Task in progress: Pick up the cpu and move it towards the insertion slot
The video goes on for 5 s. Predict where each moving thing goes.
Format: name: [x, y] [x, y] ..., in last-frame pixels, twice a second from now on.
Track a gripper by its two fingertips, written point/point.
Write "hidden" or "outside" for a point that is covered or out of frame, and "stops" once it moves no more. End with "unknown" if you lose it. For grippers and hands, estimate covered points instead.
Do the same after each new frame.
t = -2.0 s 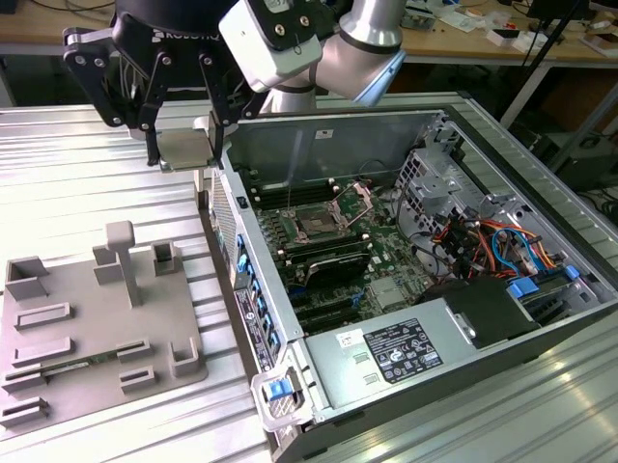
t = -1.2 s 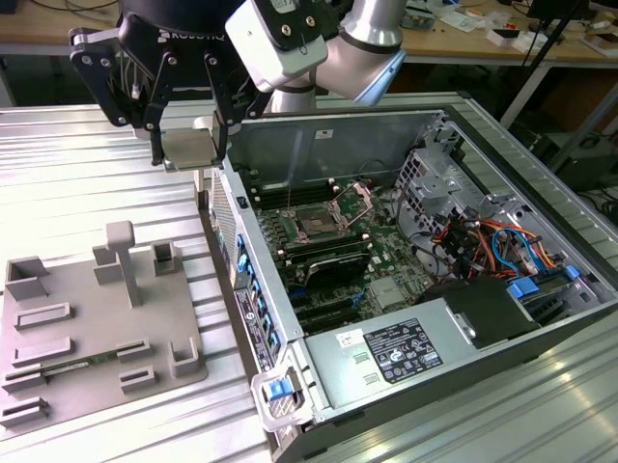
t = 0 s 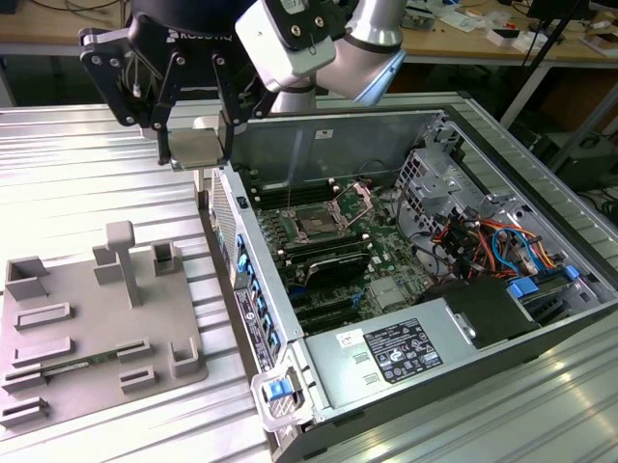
square metallic CPU: [196, 149] [199, 149] [202, 148] [205, 148] [208, 148] [211, 148] [215, 147] [220, 147] [226, 147] [235, 146] [238, 146]
gripper: [223, 151]/[171, 156] [225, 150]/[173, 155] [229, 150]/[177, 155] [233, 150]/[183, 155] [234, 150]/[184, 154] [237, 149]/[186, 154] [240, 149]/[190, 154] [245, 149]/[196, 153] [250, 148]/[202, 153] [256, 147]/[208, 152] [261, 147]/[214, 152]

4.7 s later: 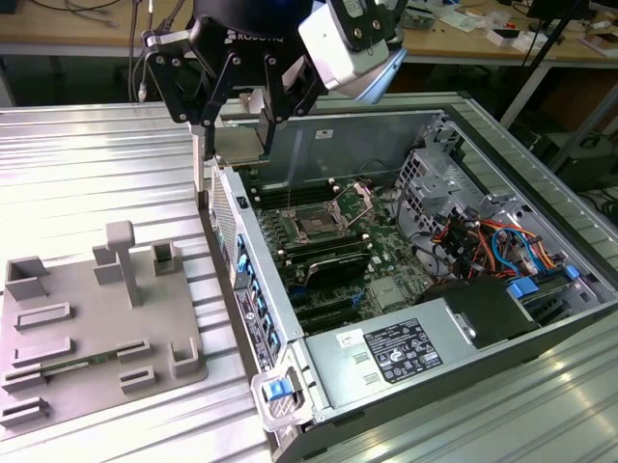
square metallic CPU: [238, 146] [238, 146] [243, 145] [251, 144] [258, 144] [264, 143] [270, 142] [277, 142] [283, 141] [290, 141] [293, 138]
gripper: [259, 147]/[212, 152] [261, 147]/[214, 152] [265, 147]/[218, 151] [273, 146]/[227, 150] [279, 145]/[233, 150] [285, 145]/[239, 149] [290, 144]/[245, 149] [294, 144]/[249, 148] [301, 143]/[257, 147] [309, 142]/[266, 146] [310, 137]/[268, 140]

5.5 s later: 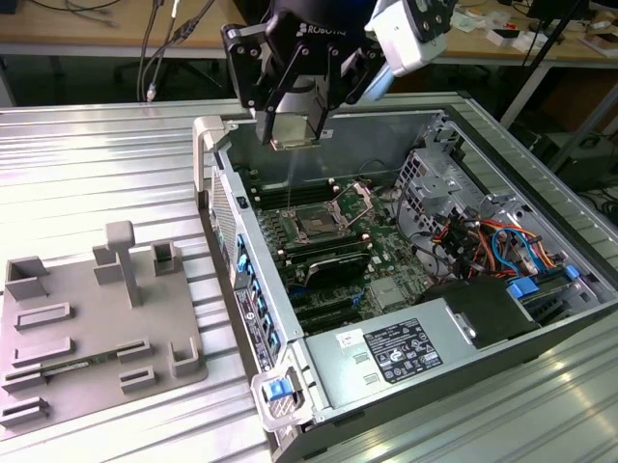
square metallic CPU: [294, 132] [293, 129] [293, 126] [293, 125] [293, 125] [295, 125] [298, 125] [304, 125] [310, 124] [315, 123] [321, 123]
gripper: [309, 133]/[268, 137] [309, 130]/[268, 133] [309, 127]/[268, 130] [309, 127]/[268, 130] [310, 126]/[269, 130] [311, 126]/[270, 129] [312, 126]/[271, 129] [319, 126]/[280, 129] [325, 125]/[286, 128] [329, 125]/[290, 128] [335, 125]/[296, 127]

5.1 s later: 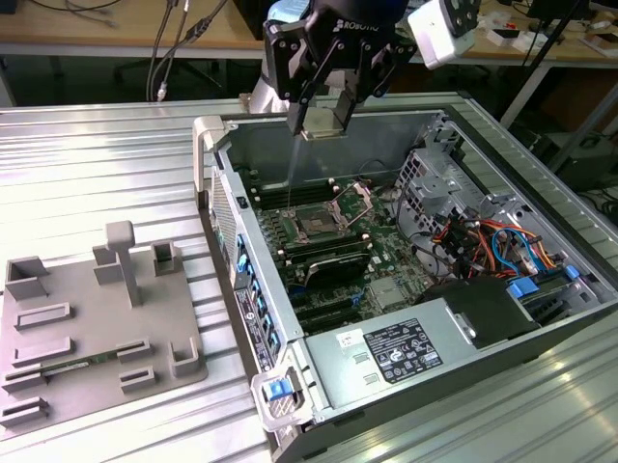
square metallic CPU: [323, 123] [330, 123] [335, 121] [337, 116] [339, 113] [340, 109] [341, 105] [341, 103] [342, 100] [343, 97] [344, 94]
gripper: [336, 125]/[298, 127] [343, 124]/[306, 127] [349, 123]/[312, 126] [351, 119]/[314, 122] [351, 115]/[315, 118] [351, 112]/[315, 114] [352, 109]/[317, 111] [353, 106]/[318, 108] [353, 103]/[319, 105] [354, 101]/[320, 102] [354, 97]/[321, 98]

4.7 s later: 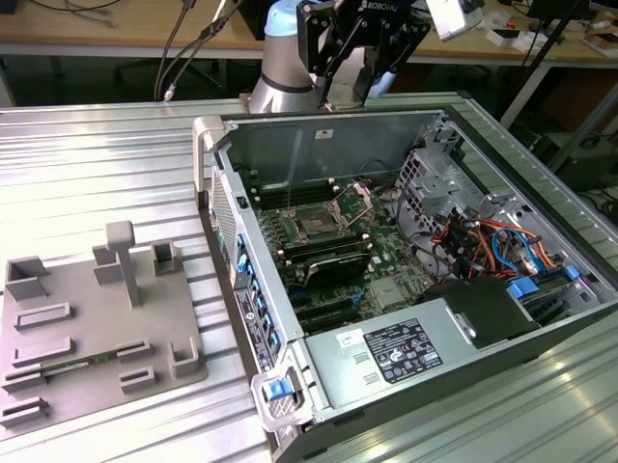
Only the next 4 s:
square metallic CPU: [344, 95] [344, 92] [344, 89] [344, 86] [344, 82] [343, 78] [342, 75] [341, 71] [341, 69]
gripper: [354, 100]/[320, 101] [354, 96]/[321, 97] [355, 93]/[322, 94] [355, 91]/[323, 92] [355, 87]/[323, 88] [354, 82]/[322, 83] [353, 78]/[322, 79] stops

